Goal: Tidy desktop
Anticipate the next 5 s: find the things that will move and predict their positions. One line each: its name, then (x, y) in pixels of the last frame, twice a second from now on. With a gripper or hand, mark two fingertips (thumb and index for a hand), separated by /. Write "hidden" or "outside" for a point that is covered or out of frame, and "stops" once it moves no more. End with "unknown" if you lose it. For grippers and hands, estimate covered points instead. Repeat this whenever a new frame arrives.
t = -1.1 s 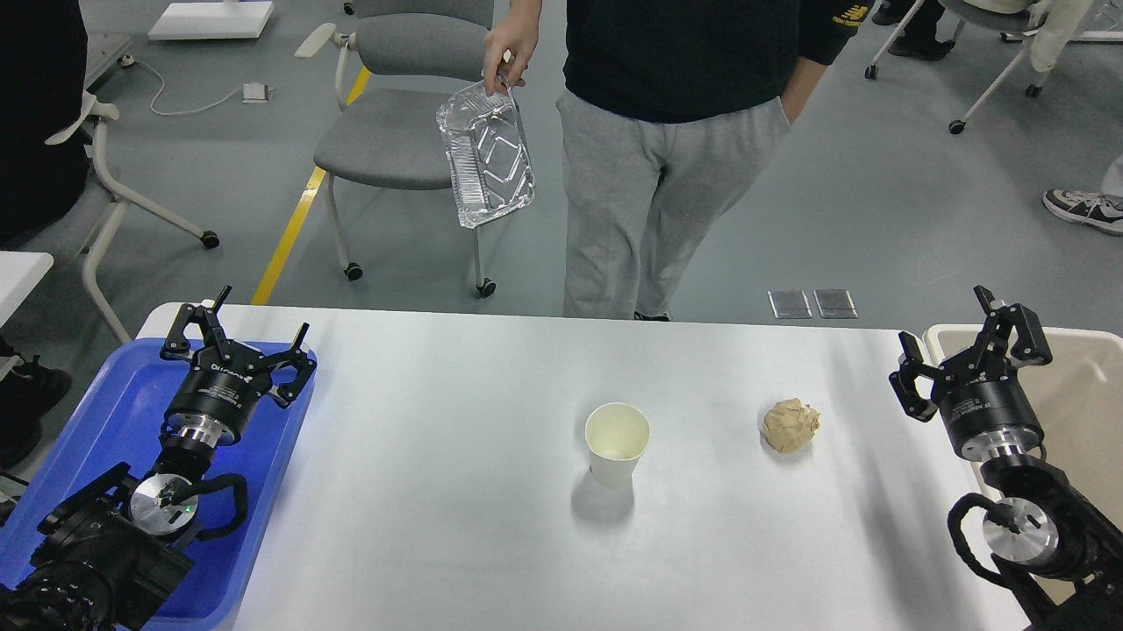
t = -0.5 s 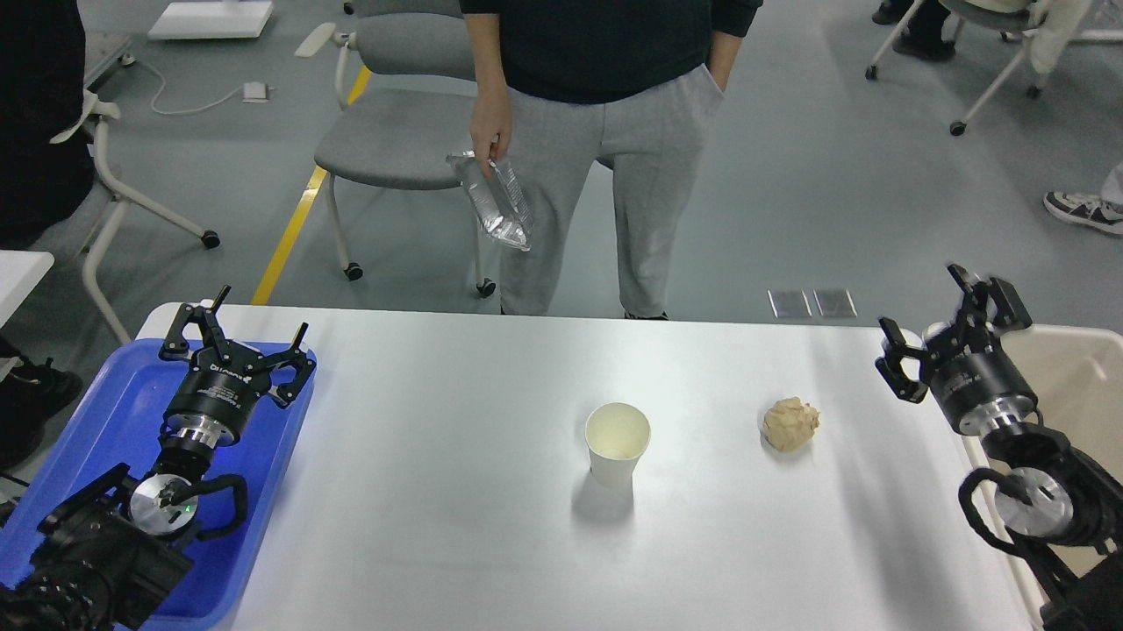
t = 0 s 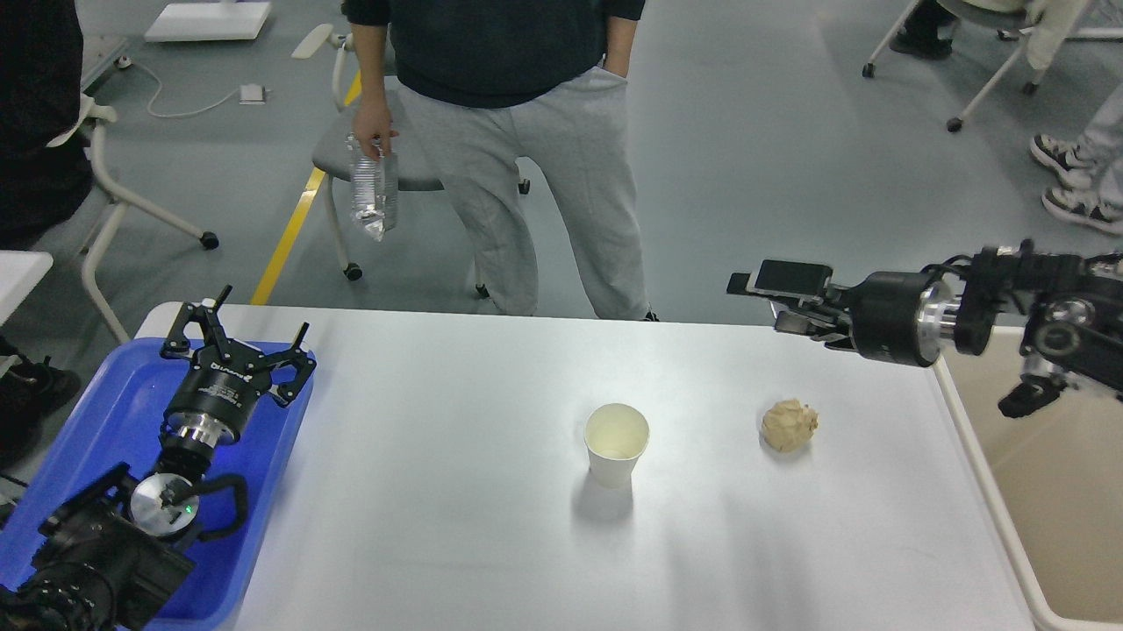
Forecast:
white paper cup: (616, 442) (616, 442) (616, 442) (612, 442) (603, 432) (610, 385) (678, 289) (808, 227) (1067, 319) (1105, 480) hidden
aluminum foil tray: (372, 186) (387, 197) (396, 209) (402, 208) (406, 189) (410, 196) (407, 223) (404, 225) (416, 210) stops
hand on the left: (388, 151)/(374, 160) (394, 155)/(384, 163) (401, 163)/(393, 170) (404, 162)/(397, 171) (406, 152)/(398, 162) (409, 156)/(401, 165) (414, 171)/(407, 180) stops
robot's right gripper: (745, 246)/(778, 291) (612, 417)/(668, 395) (592, 426)/(648, 400) (610, 435)/(610, 435) (606, 425)/(606, 425) (611, 379)/(611, 379) (646, 265)/(646, 265) (820, 200)/(820, 200) (1119, 334)/(1119, 334) outside outside

